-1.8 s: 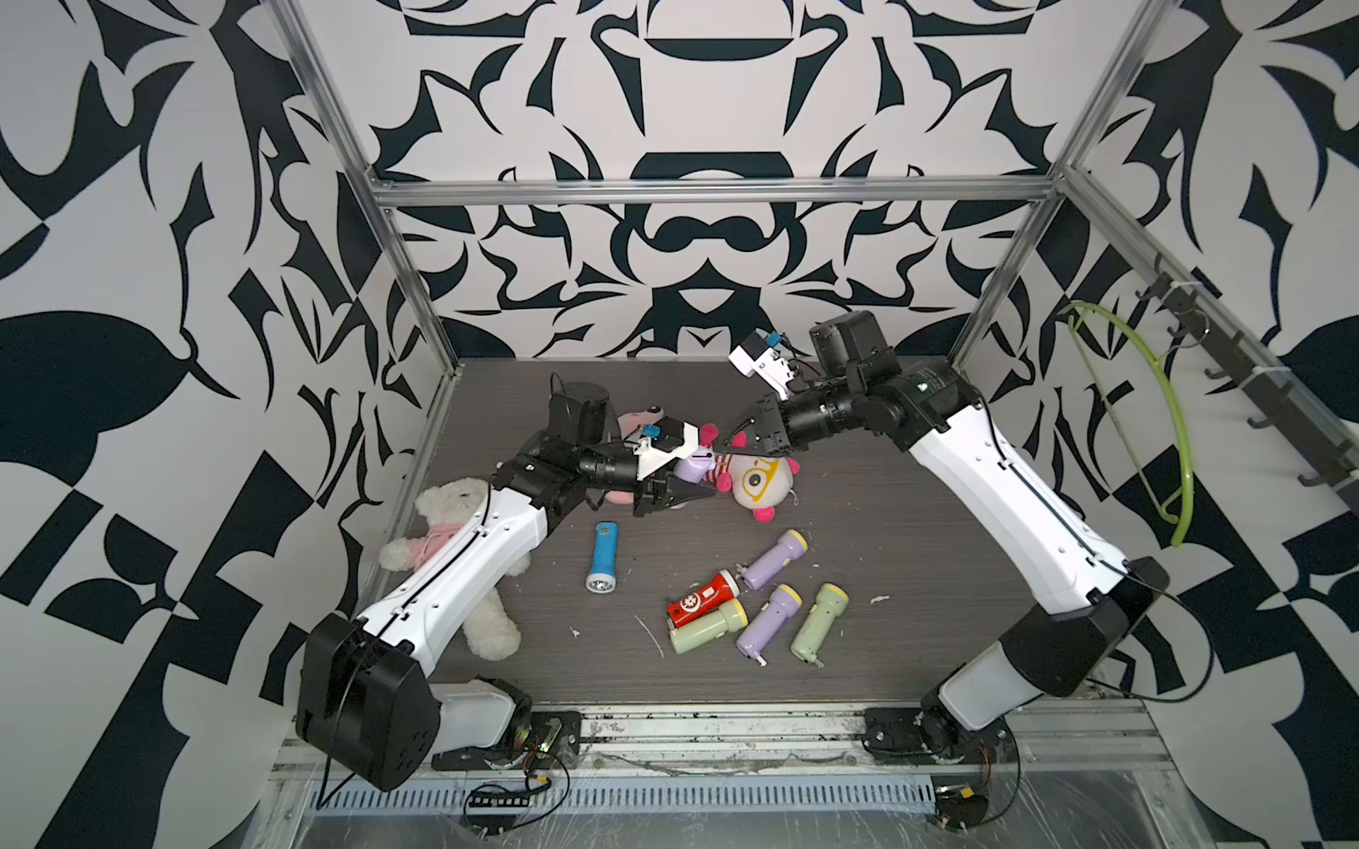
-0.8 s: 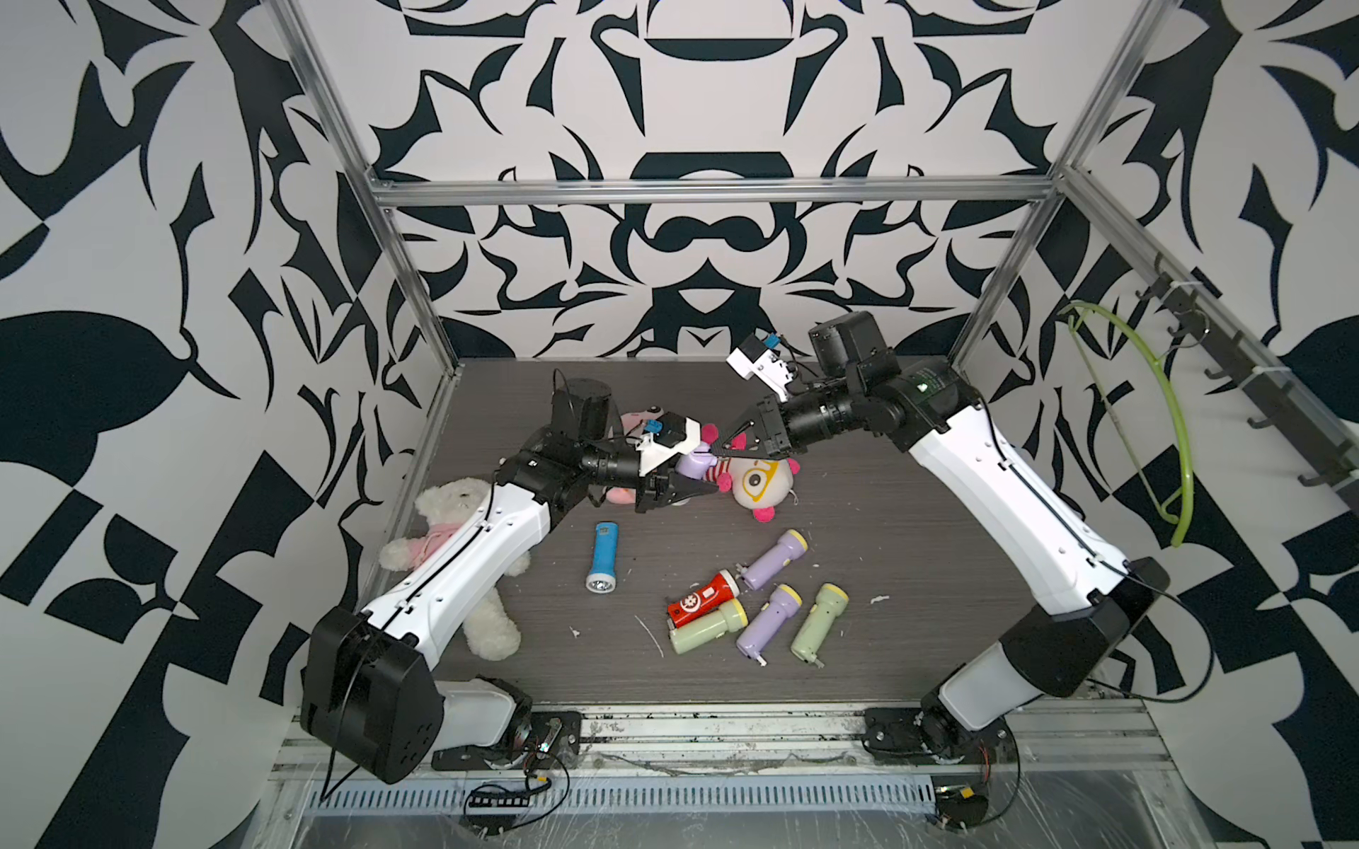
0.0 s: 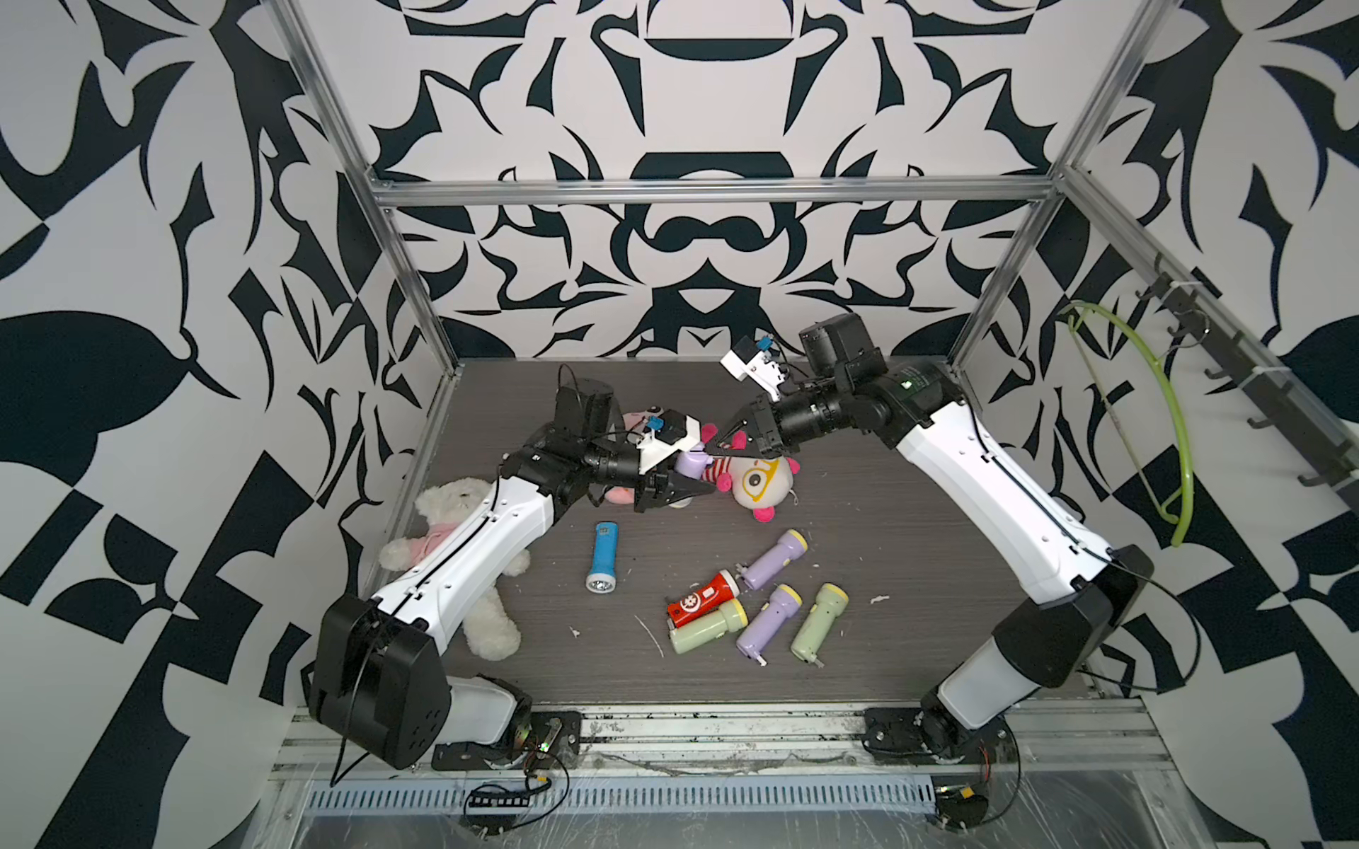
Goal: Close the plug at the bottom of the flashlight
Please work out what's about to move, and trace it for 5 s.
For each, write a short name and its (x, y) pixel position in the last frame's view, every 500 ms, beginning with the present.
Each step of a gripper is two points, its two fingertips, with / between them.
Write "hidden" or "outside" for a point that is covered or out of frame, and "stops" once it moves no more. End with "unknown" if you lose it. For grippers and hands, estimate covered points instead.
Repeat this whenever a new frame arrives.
purple flashlight: (688, 471) (686, 473) (687, 473) (688, 473) (688, 472) (690, 478) (686, 478) (686, 478) (687, 480) (695, 480) (716, 460)
robot's right gripper: (708, 449)/(708, 449) (703, 446)/(703, 446) (693, 442)/(693, 442) (683, 439)/(683, 439) (724, 434)/(724, 434) (731, 468)/(749, 446) (678, 480)/(693, 442) (663, 457)/(676, 425) (662, 454)/(670, 433) (676, 455)/(685, 433) (715, 431)/(725, 412)

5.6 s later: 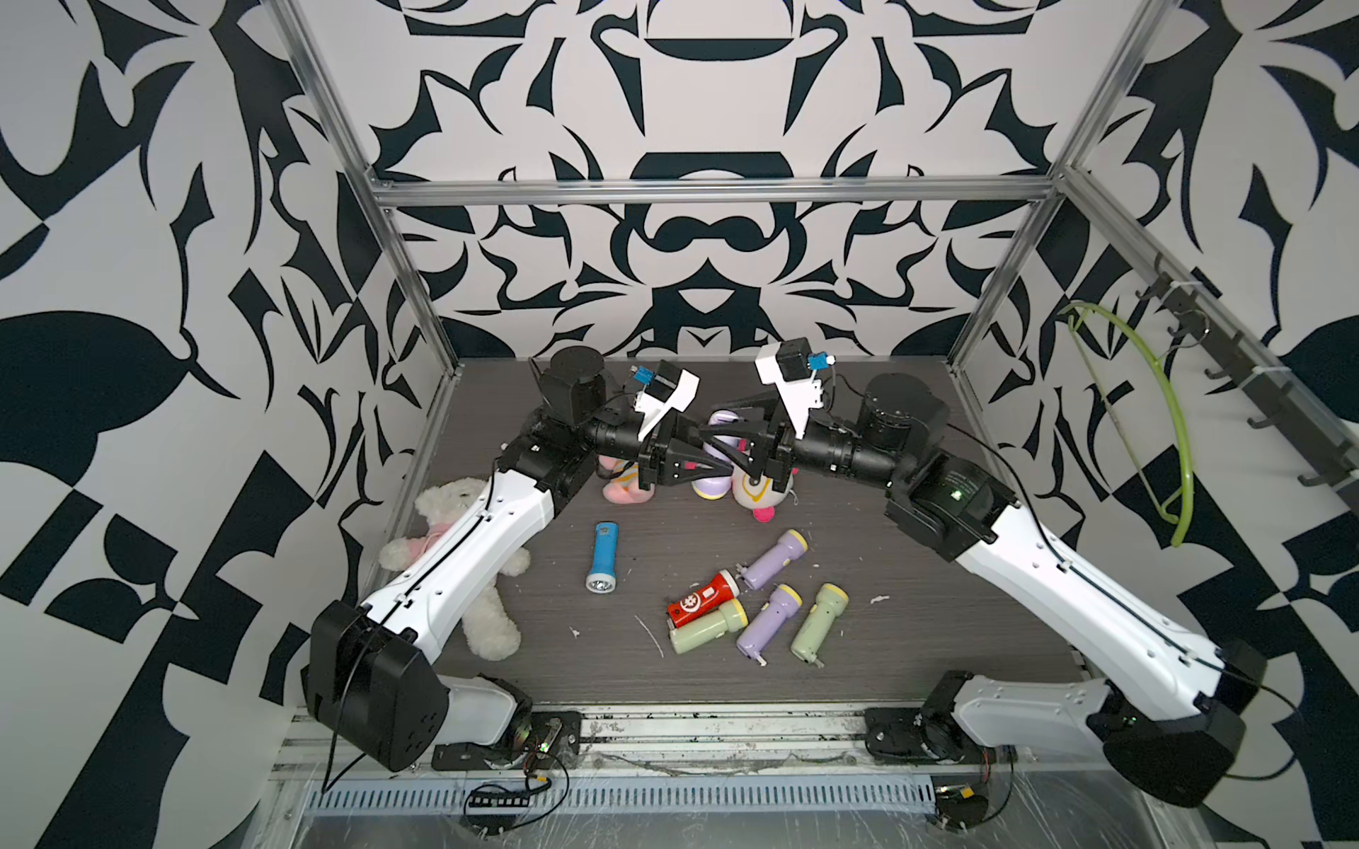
robot's left gripper: (738, 448)/(734, 469) (735, 445)/(735, 468) (728, 444)/(730, 468) (717, 434)/(723, 456) (712, 432)/(720, 454) (714, 434)/(722, 456) stops
robot's right gripper: (713, 425)/(721, 407) (722, 441)/(737, 410) (793, 377)/(796, 375) (741, 412)/(755, 412) (717, 430)/(741, 420) (715, 428)/(746, 415) (710, 432)/(736, 421) (710, 433)/(736, 422) (709, 434)/(733, 421) (710, 434)/(729, 422) (711, 423)/(715, 421)

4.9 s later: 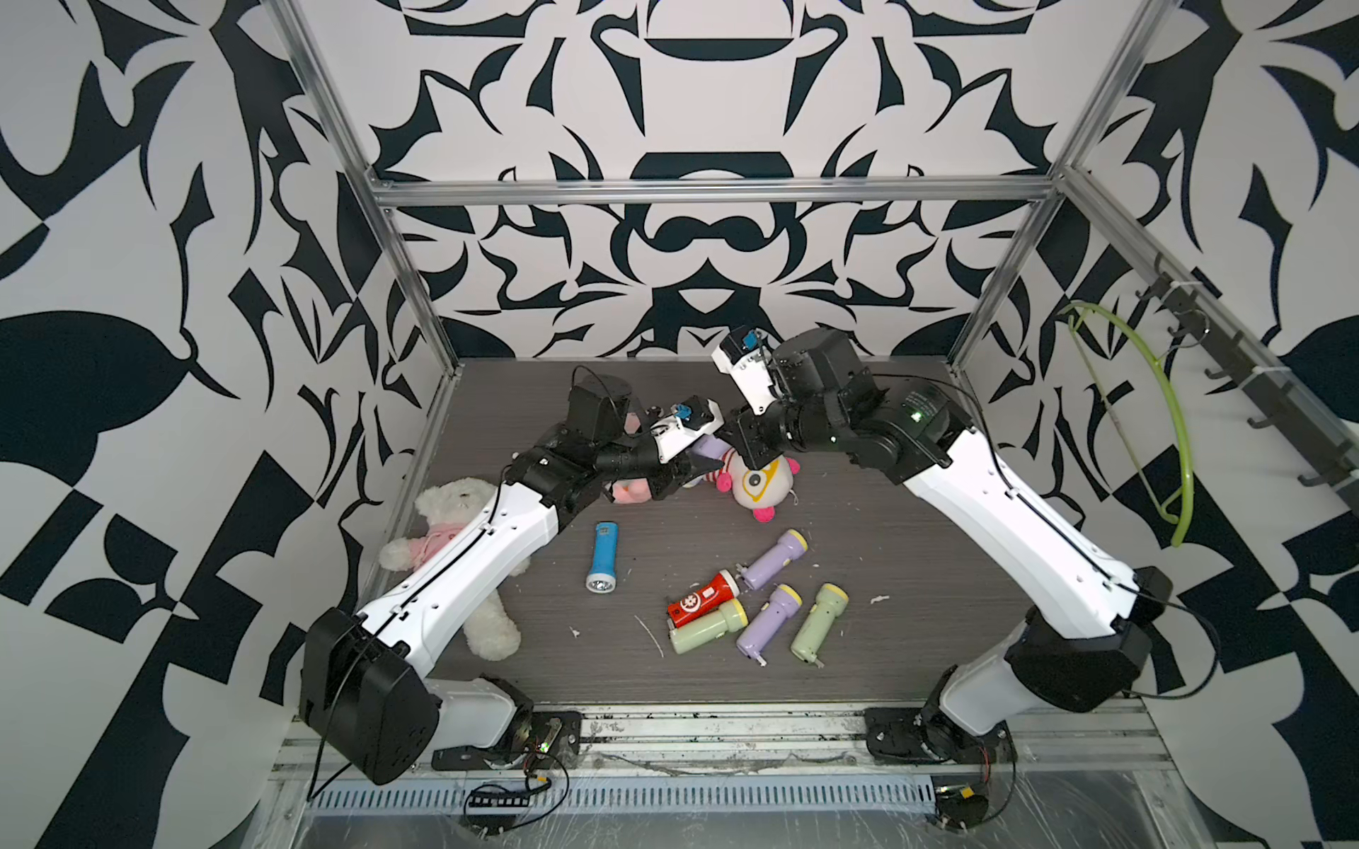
purple flashlight: (705, 452) (710, 455) (687, 455) (655, 515) (649, 555) stops
robot's left gripper: (716, 443)/(724, 464) (725, 448)/(731, 470) (685, 439)/(702, 451) (651, 522)/(670, 523) (643, 555)/(662, 554) (635, 558)/(658, 558) (633, 542)/(663, 542) (612, 537)/(643, 535) (589, 556)/(620, 551) (579, 565)/(610, 559) (576, 568)/(607, 562)
robot's right gripper: (712, 427)/(719, 423) (719, 424)/(719, 424) (801, 441)/(804, 440) (787, 501)/(800, 495) (789, 515)/(804, 509) (789, 520)/(807, 513) (787, 524)/(806, 517) (744, 622)/(758, 599) (699, 659)/(704, 629) (665, 659)/(666, 633) (651, 656)/(652, 629)

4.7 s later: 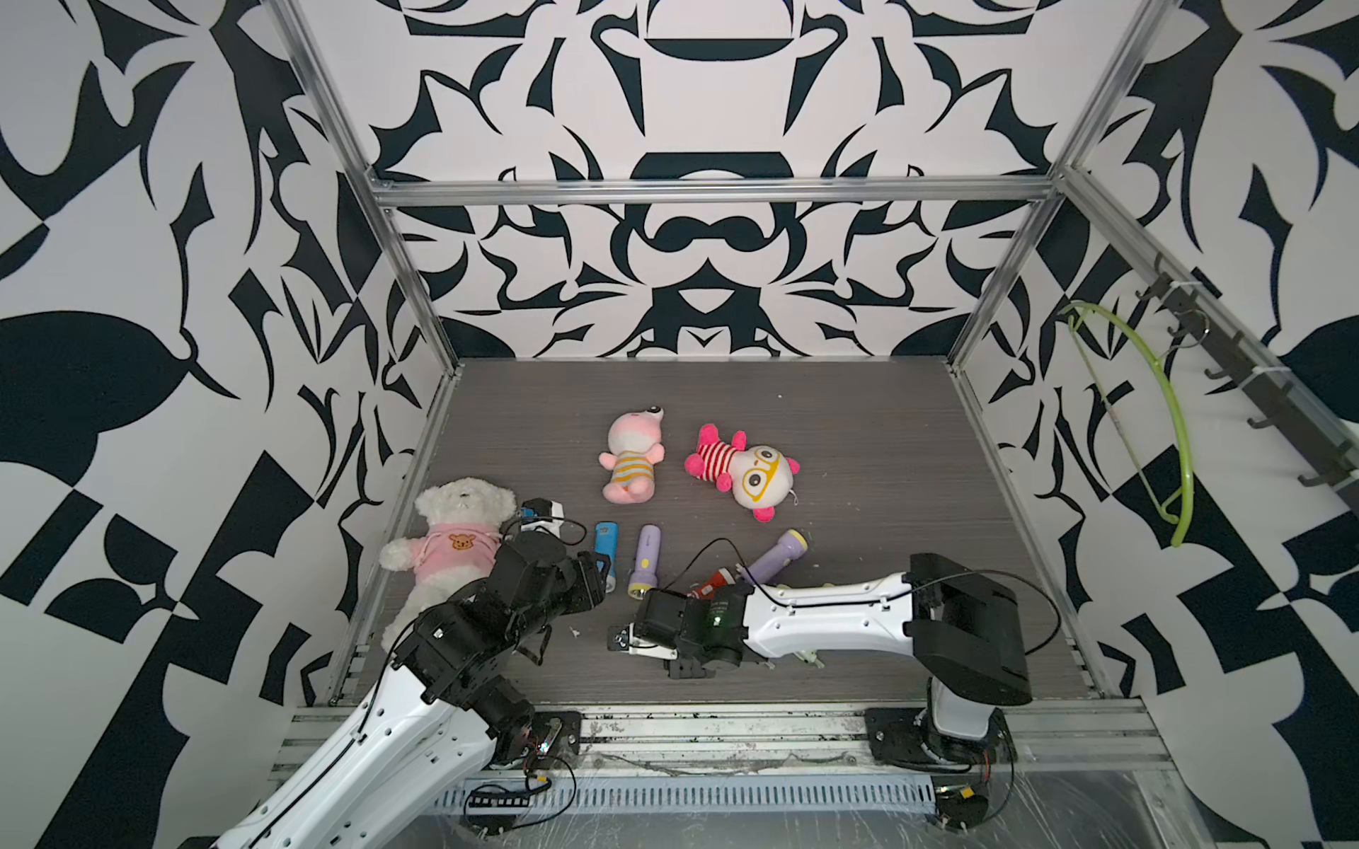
pale green flashlight: hidden hidden (730, 495) (755, 476) (770, 462) (776, 454) (784, 452) (782, 457) (764, 486) (755, 529) (743, 541)
robot's left gripper: (577, 566)/(608, 560) (575, 570)/(607, 563) (579, 548)/(613, 544) (683, 481)/(716, 493) (785, 473)/(804, 505) (797, 468)/(811, 492) (802, 467)/(815, 485) (795, 473)/(810, 496) (754, 477)/(770, 504) (753, 543)/(756, 577) (745, 541)/(748, 575)
robot's right gripper: (657, 658)/(658, 633) (647, 653)/(648, 631) (655, 584)/(662, 561) (754, 453)/(766, 435) (762, 429)/(774, 414) (763, 428)/(775, 414) (776, 431)/(787, 416) (781, 447)/(794, 429) (819, 465)/(839, 442) (805, 488)/(816, 462) (761, 537)/(769, 507)

